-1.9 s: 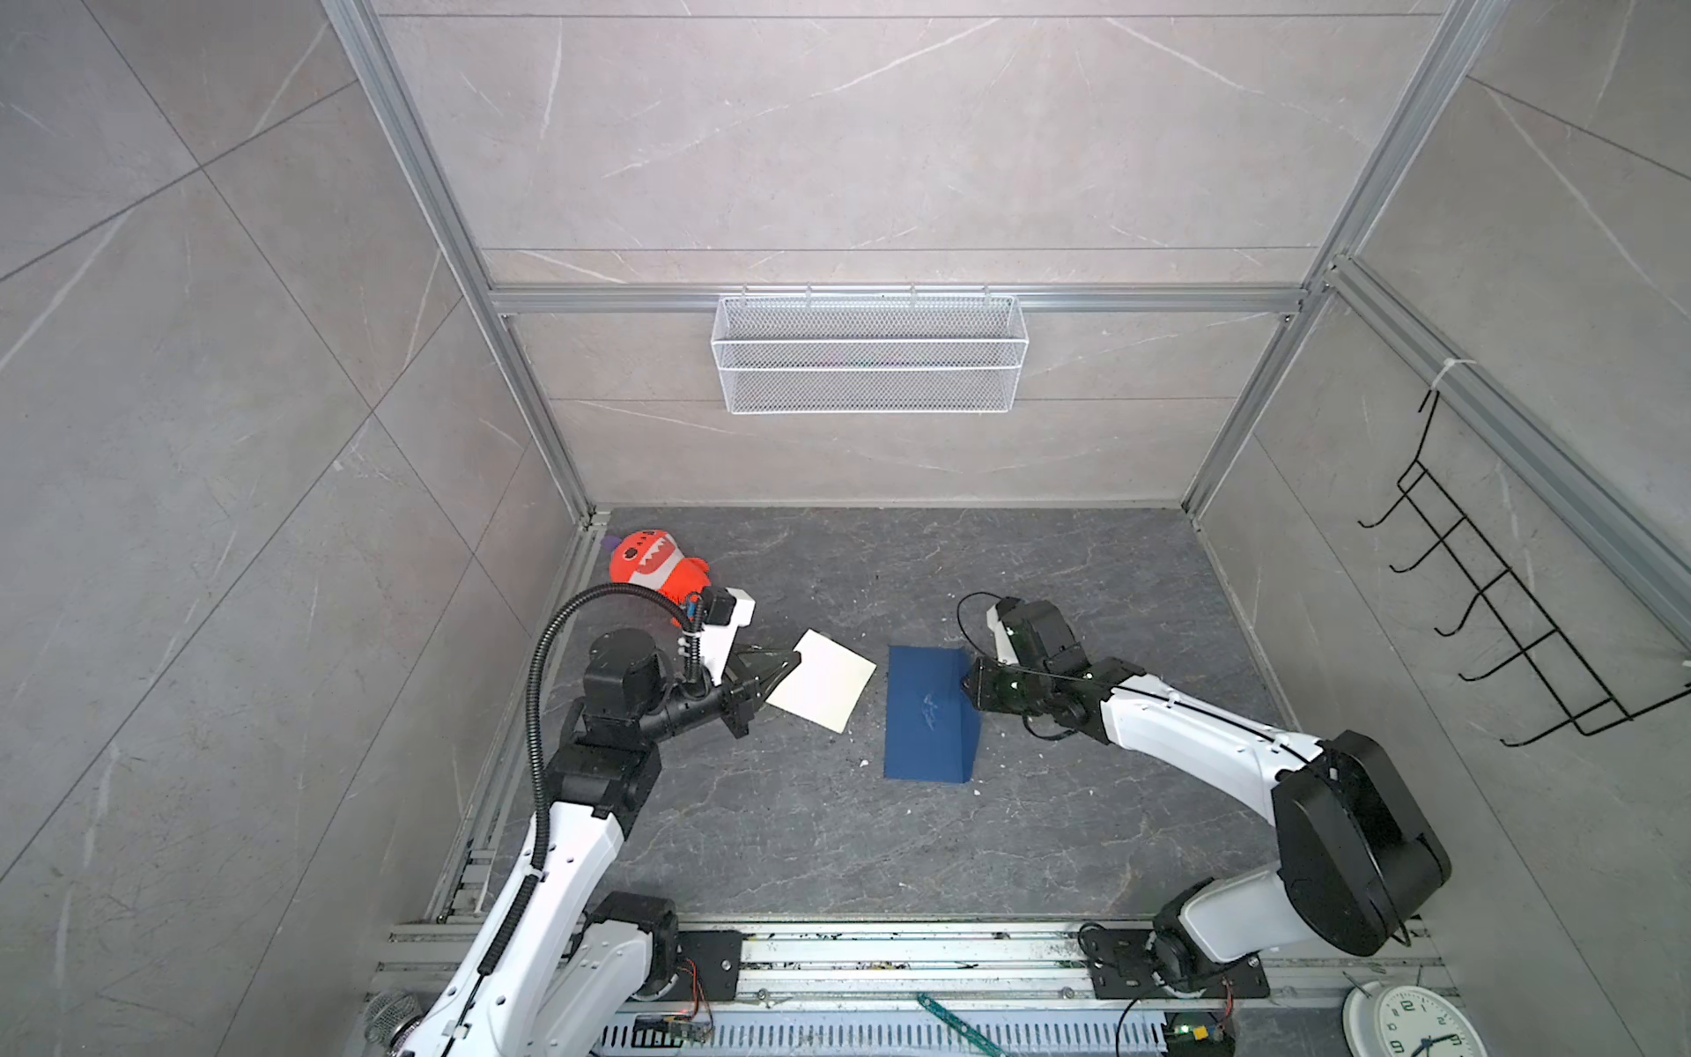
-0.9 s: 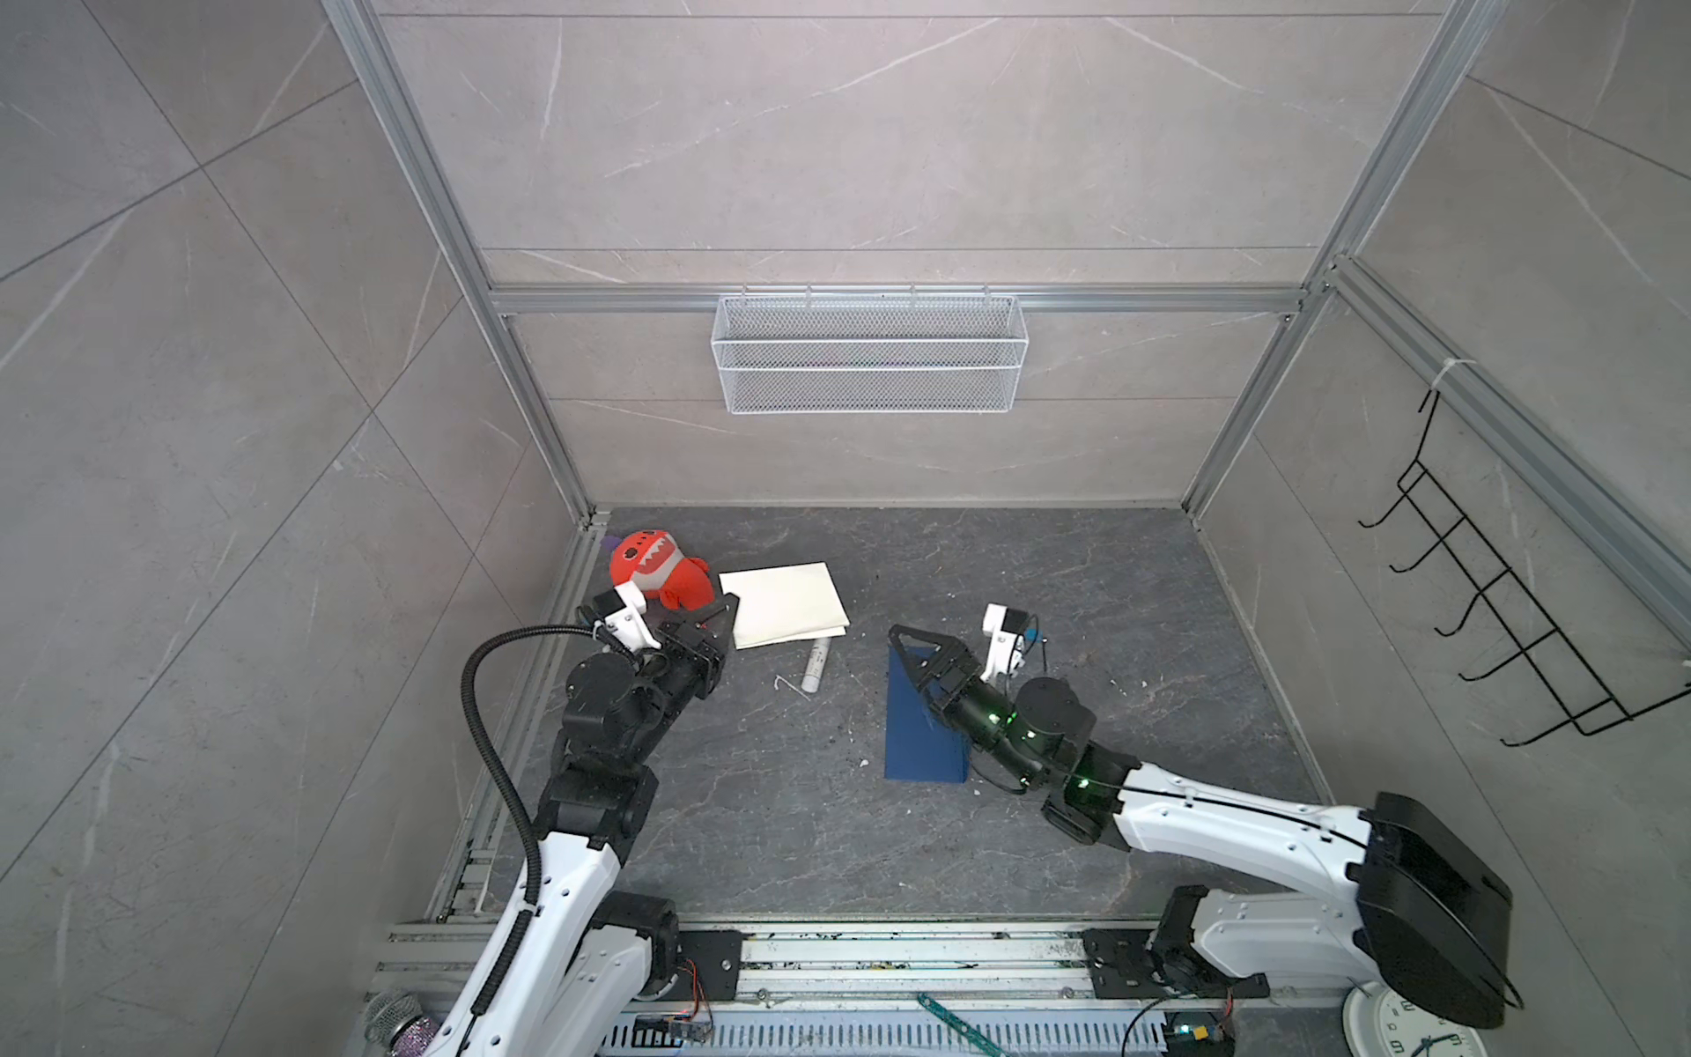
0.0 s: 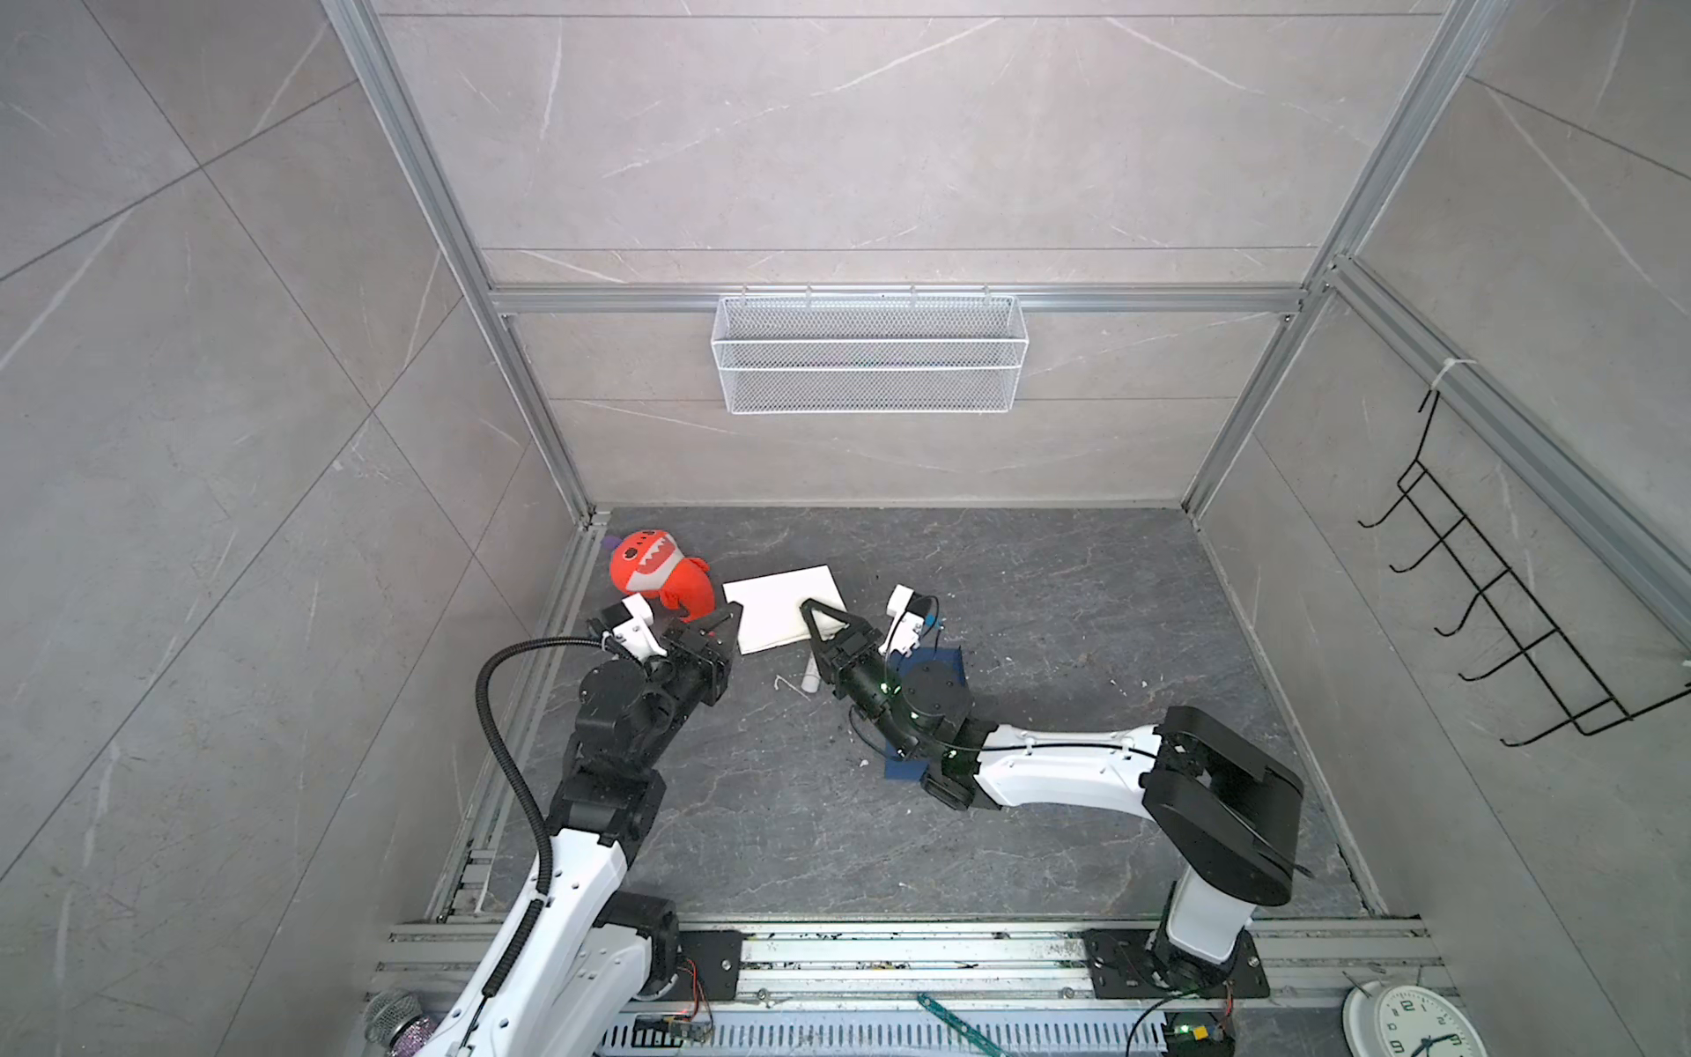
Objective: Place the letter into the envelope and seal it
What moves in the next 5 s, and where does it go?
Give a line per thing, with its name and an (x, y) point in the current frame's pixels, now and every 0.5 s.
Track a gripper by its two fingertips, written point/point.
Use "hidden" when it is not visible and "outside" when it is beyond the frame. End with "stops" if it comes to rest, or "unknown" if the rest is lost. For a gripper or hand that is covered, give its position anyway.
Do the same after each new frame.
cream paper letter: (787, 608) (855, 602) (940, 620) (981, 660) (988, 680) (989, 687) (986, 695) (981, 702) stops
robot's left gripper: (735, 605)/(735, 605) (740, 623)/(751, 602) (816, 663)/(850, 655) (869, 706)/(904, 702) (890, 721)/(914, 718) (896, 731)/(913, 728) (900, 728)/(914, 726) (903, 725)/(917, 723) stops
robot's right gripper: (805, 603)/(806, 611) (833, 609)/(833, 609) (978, 600)/(979, 601) (993, 659)/(994, 659) (1000, 664)/(1001, 665) (1004, 673)/(1005, 673) (1002, 684)/(1003, 684) (996, 696)/(997, 696) stops

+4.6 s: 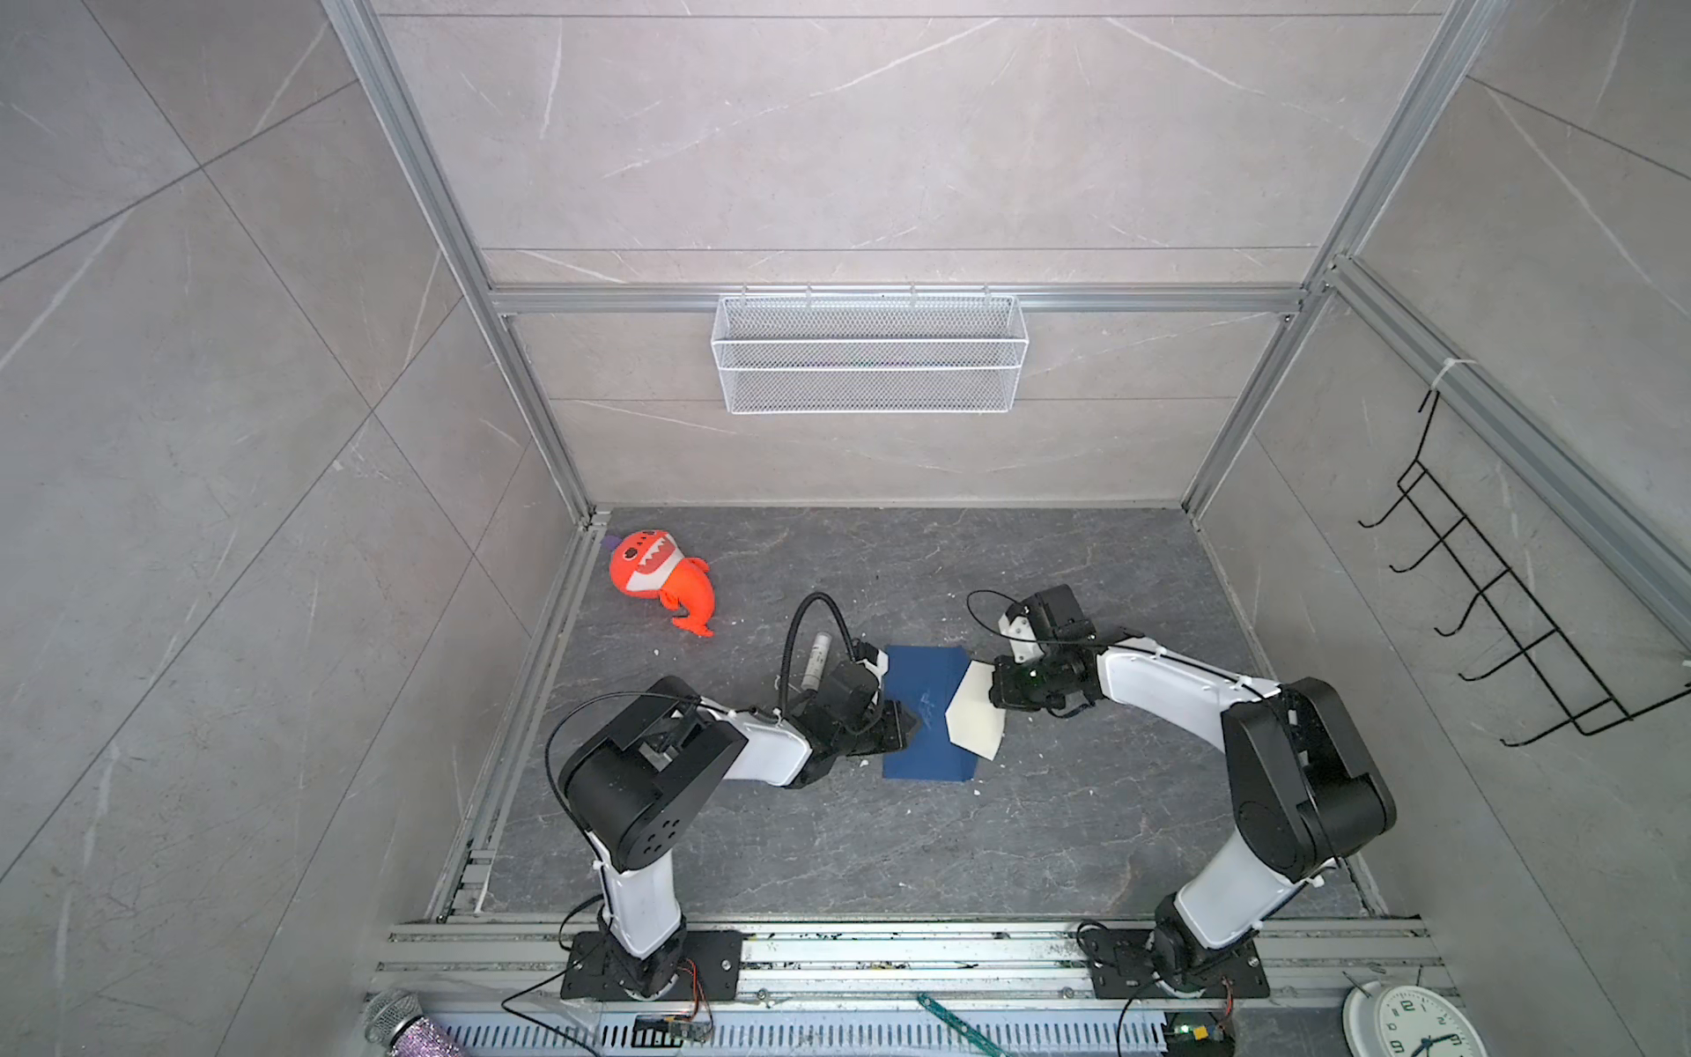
robot's left gripper: (909, 719)/(922, 717) (912, 716)/(925, 714) (913, 715)/(925, 713) (914, 715)/(927, 712) (904, 711)/(923, 708) (864, 667)/(915, 667) (862, 693)/(911, 692) (876, 699)/(914, 694) (890, 703)/(918, 698) stops
robot's right gripper: (991, 697)/(992, 697) (986, 696)/(987, 696) (980, 701)/(981, 701) (967, 700)/(968, 700) (953, 671)/(983, 668) (962, 665)/(1009, 670) (943, 691)/(991, 705) (939, 690)/(987, 705) (940, 696)/(989, 711) (929, 694)/(976, 708) (915, 683)/(960, 699)

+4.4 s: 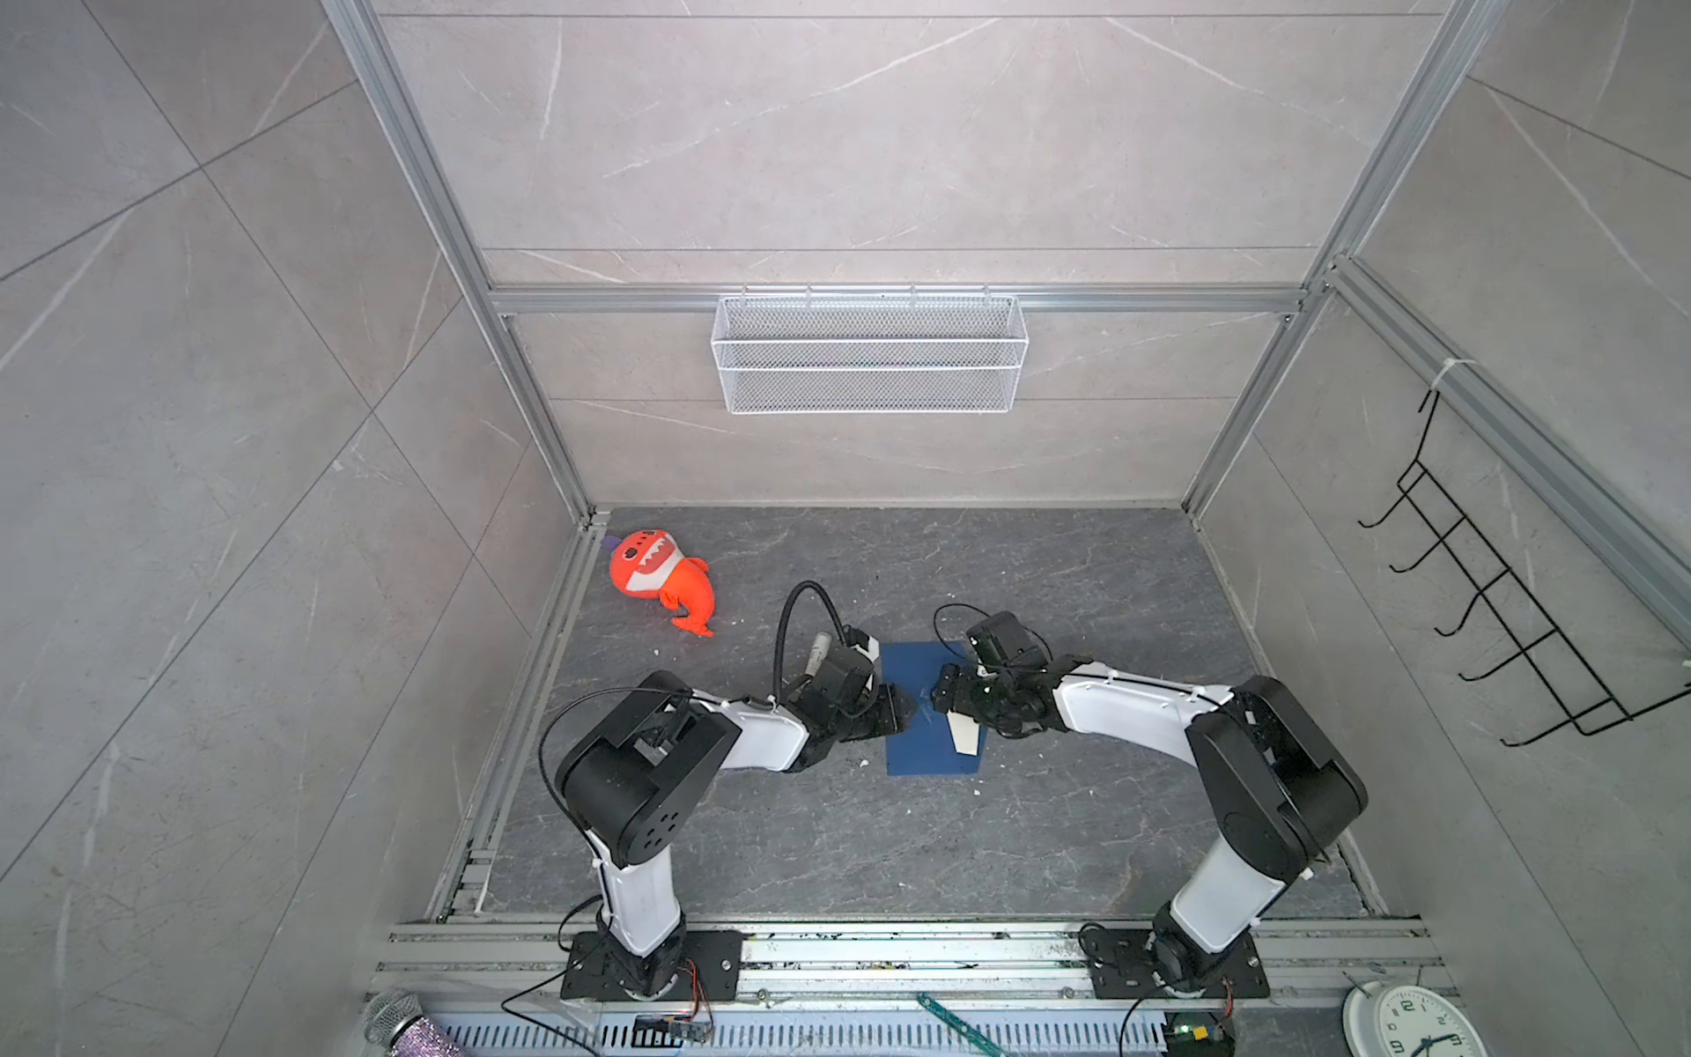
blue envelope: (933, 708) (932, 708) (931, 708) (930, 708) (930, 708) (932, 707) (933, 706) (933, 706) (933, 706) (935, 700) (949, 671)
robot's left gripper: (897, 704)/(918, 700) (902, 699)/(922, 695) (900, 696)/(922, 690) (876, 672)/(905, 664) (877, 711)/(900, 703) (893, 703)/(904, 699) (893, 702)/(906, 697) (842, 644)/(885, 644) (769, 655)/(834, 658) (766, 666)/(830, 669) (768, 671)/(830, 674)
robot's right gripper: (932, 696)/(980, 711) (917, 685)/(962, 700) (912, 679)/(955, 698) (930, 667)/(974, 687) (923, 695)/(967, 715) (908, 696)/(951, 716) (909, 697)/(954, 716) (954, 630)/(1013, 642) (963, 673)/(1011, 683) (968, 697)/(979, 700) (978, 670)/(978, 671)

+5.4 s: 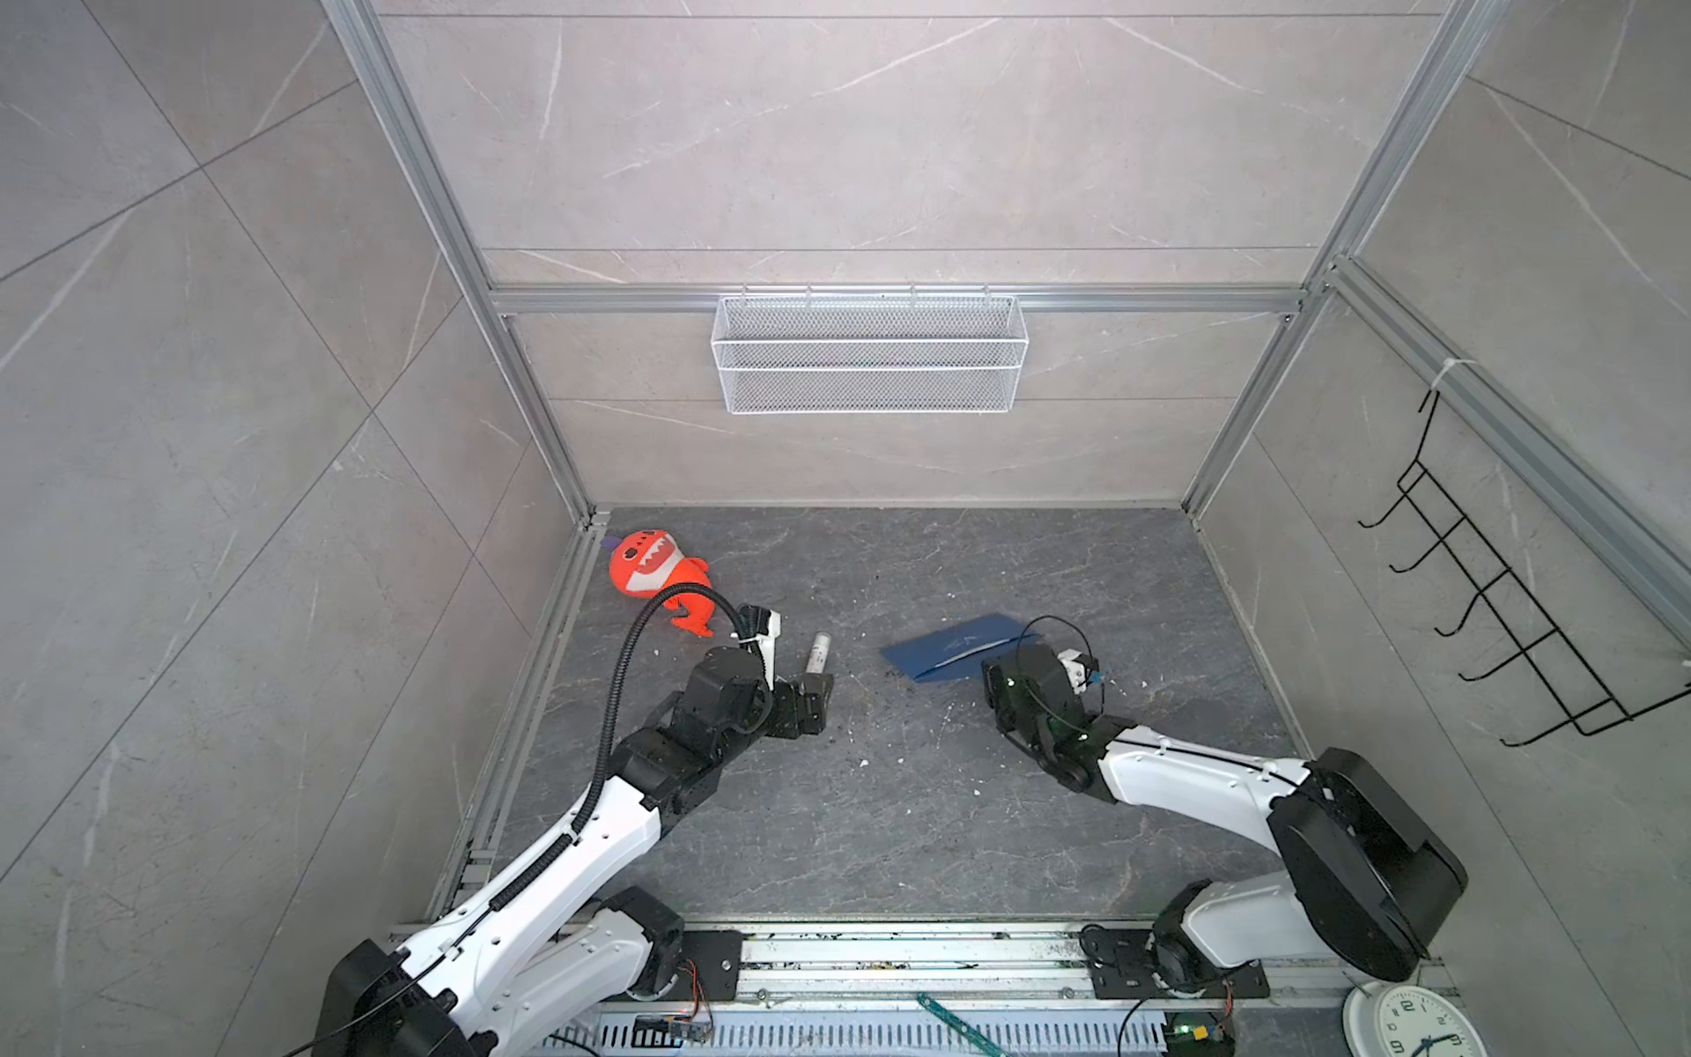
blue envelope: (959, 647) (956, 676) (951, 692) stops
white glue stick: (816, 663) (816, 663) (816, 663) hidden hidden (816, 663) (815, 666) (822, 640) (824, 627) (841, 684) (843, 695)
robot's left gripper: (768, 671)/(829, 675) (772, 673)/(831, 679) (768, 678)/(827, 686) (792, 656)/(839, 663) (801, 654)/(837, 660) (806, 655)/(831, 659) (819, 652)/(831, 654) (829, 623)/(841, 628) (824, 620)/(836, 631) (846, 676)/(854, 691) (850, 687)/(856, 703)
robot's right gripper: (990, 660)/(990, 661) (972, 697)/(972, 700) (984, 680)/(1006, 736) (1045, 650)/(1113, 674) (1003, 677)/(1072, 675) (997, 680)/(1064, 678) (998, 684)/(1064, 682) (979, 677)/(1039, 675) (953, 675)/(1000, 663) (919, 673)/(961, 659) (862, 677)/(894, 662)

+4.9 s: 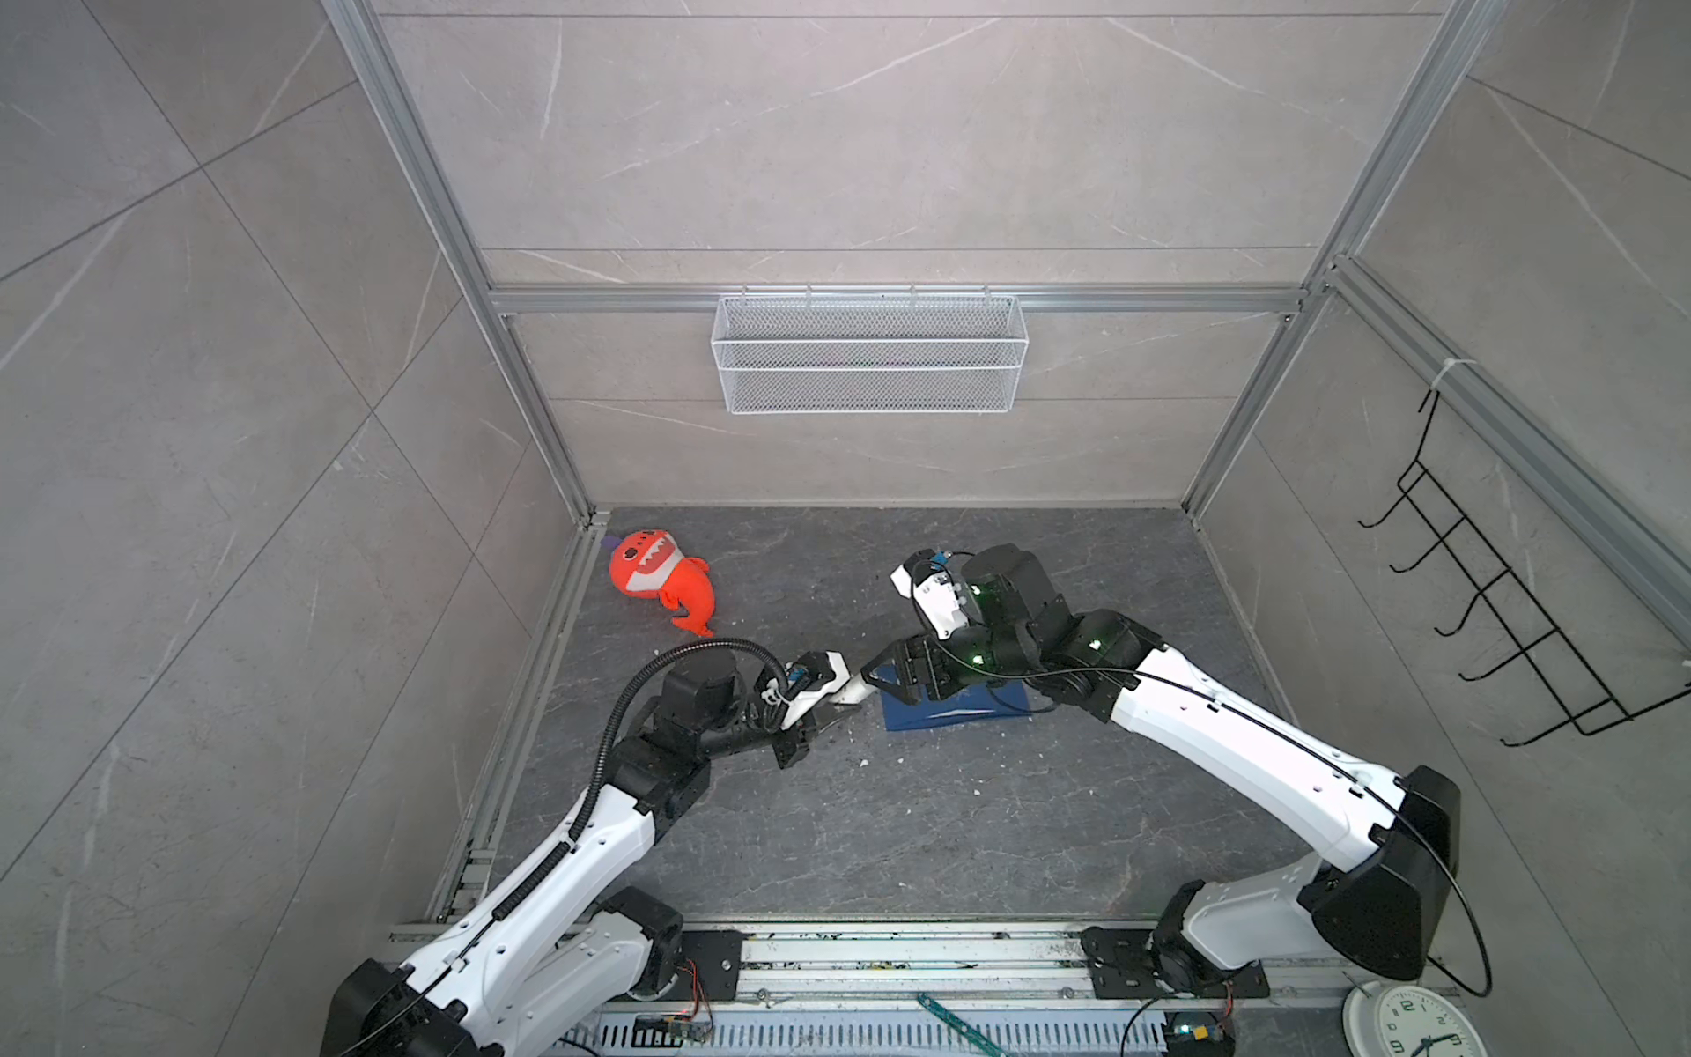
robot's right gripper: (864, 674)/(900, 658) (858, 681)/(879, 671) (855, 687)/(866, 681) (866, 682)/(877, 675) (884, 673)/(894, 666) (905, 666)/(914, 655) (981, 581)/(994, 577) (1024, 577)/(1037, 577) (1028, 600)/(1040, 601) (1020, 608)/(1045, 609) (1017, 582)/(1057, 587)

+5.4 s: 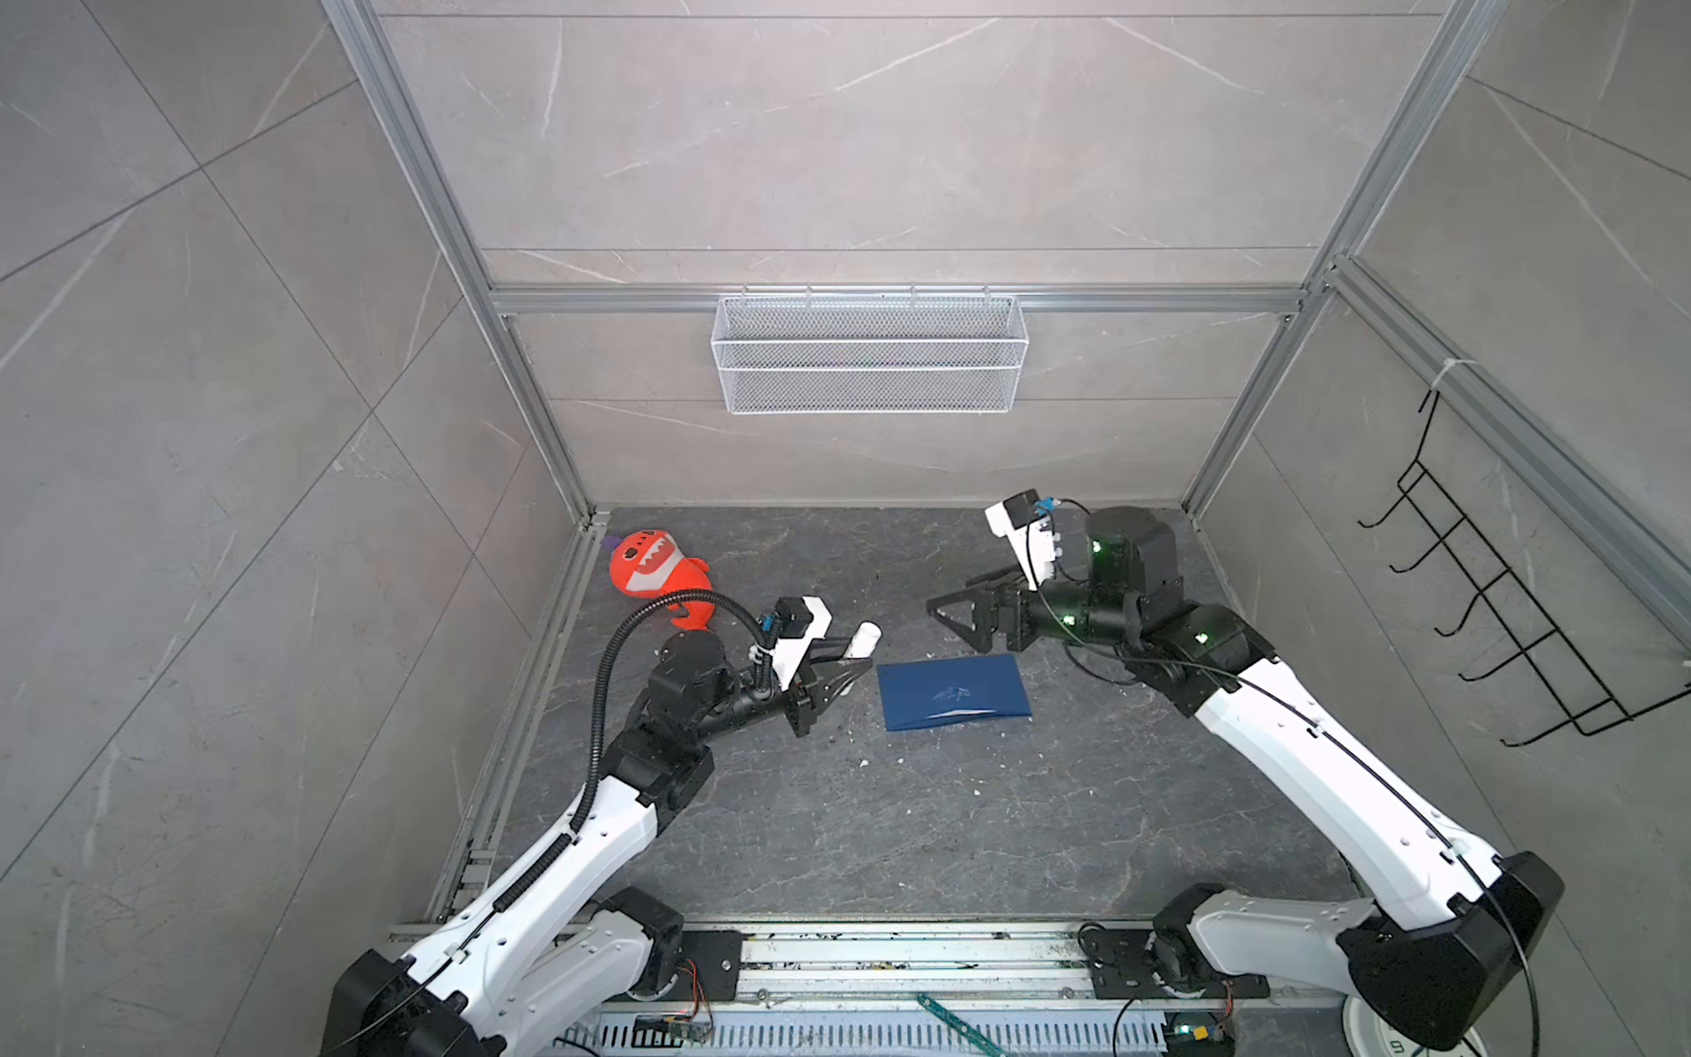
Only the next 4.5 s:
white glue stick: (853, 655) (856, 651) (856, 653) (872, 662) (886, 675) (886, 702) (877, 699) (874, 684) (853, 642) (835, 610)
robot's left gripper: (858, 646)/(867, 660) (860, 639)/(869, 652) (861, 643)/(870, 656) (862, 643)/(871, 658) (871, 671)/(883, 724) (881, 685)/(885, 730) (885, 689)/(887, 717) (887, 685)/(889, 699) (850, 622)/(860, 625) (837, 604)/(845, 601)
robot's right gripper: (930, 605)/(967, 586) (854, 657)/(889, 630) (846, 641)/(866, 628) (852, 638)/(862, 630) (876, 671)/(880, 655) (874, 695)/(877, 680) (864, 692)/(867, 677) (861, 679)/(870, 652) (906, 676)/(940, 622) (849, 675)/(877, 636)

